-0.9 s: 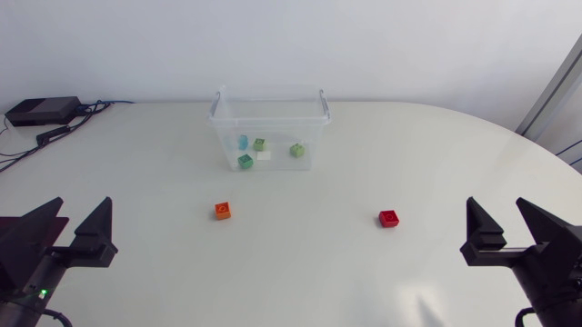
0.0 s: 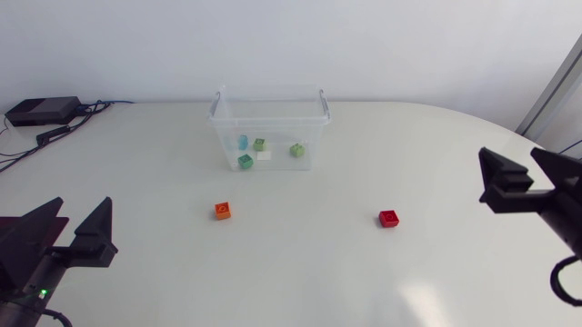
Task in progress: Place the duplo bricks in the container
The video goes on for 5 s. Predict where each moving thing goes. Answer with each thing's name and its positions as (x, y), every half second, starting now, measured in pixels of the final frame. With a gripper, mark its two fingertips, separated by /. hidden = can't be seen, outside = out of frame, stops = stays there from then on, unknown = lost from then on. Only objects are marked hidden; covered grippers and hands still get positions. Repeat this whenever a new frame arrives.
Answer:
red duplo brick: (388, 219) (388, 219) (388, 219) (388, 219) (393, 206) (386, 165) (351, 134) (324, 116) (310, 95) (288, 132) (269, 158)
orange duplo brick: (222, 211) (222, 211) (222, 211) (222, 211) (222, 211) (222, 211) (222, 211) (222, 215) (223, 184) (224, 118) (232, 82)
robot's left gripper: (66, 202)/(118, 203) (70, 201)/(122, 203) (74, 201)/(125, 204) (64, 176)/(112, 177) (117, 173)/(159, 179) (187, 186)/(209, 209) (209, 196)/(216, 220) (227, 208)/(228, 223) (227, 185)/(228, 196) (231, 120)/(236, 130) (228, 75)/(237, 81)
robot's right gripper: (471, 155)/(525, 155) (411, 171)/(453, 168) (384, 204)/(417, 199) (374, 223)/(404, 217) (384, 221)/(395, 219) (379, 168)/(391, 164) (341, 138)/(351, 134) (315, 113)/(326, 109) (299, 92)/(309, 89) (290, 94)/(313, 85) (309, 105)/(343, 91)

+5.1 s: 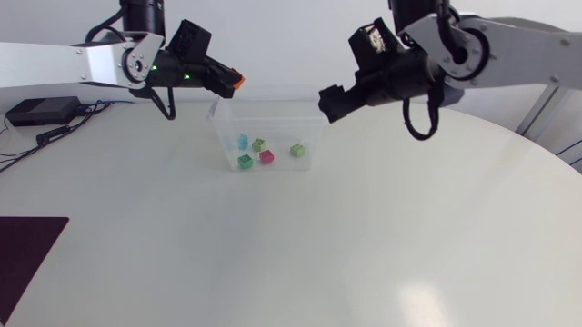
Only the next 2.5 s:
orange duplo brick: (235, 79) (239, 132) (254, 153) stops
robot's left gripper: (234, 75)/(242, 81) (226, 84)/(248, 97) (158, 61)/(196, 80) (81, 65)/(134, 86) (16, 116)/(84, 132) (36, 166)/(97, 175)
robot's right gripper: (316, 113)/(351, 97) (353, 155)/(391, 134) (416, 141)/(464, 122) (474, 157)/(535, 139) (485, 180)/(550, 165) (471, 194)/(530, 184)

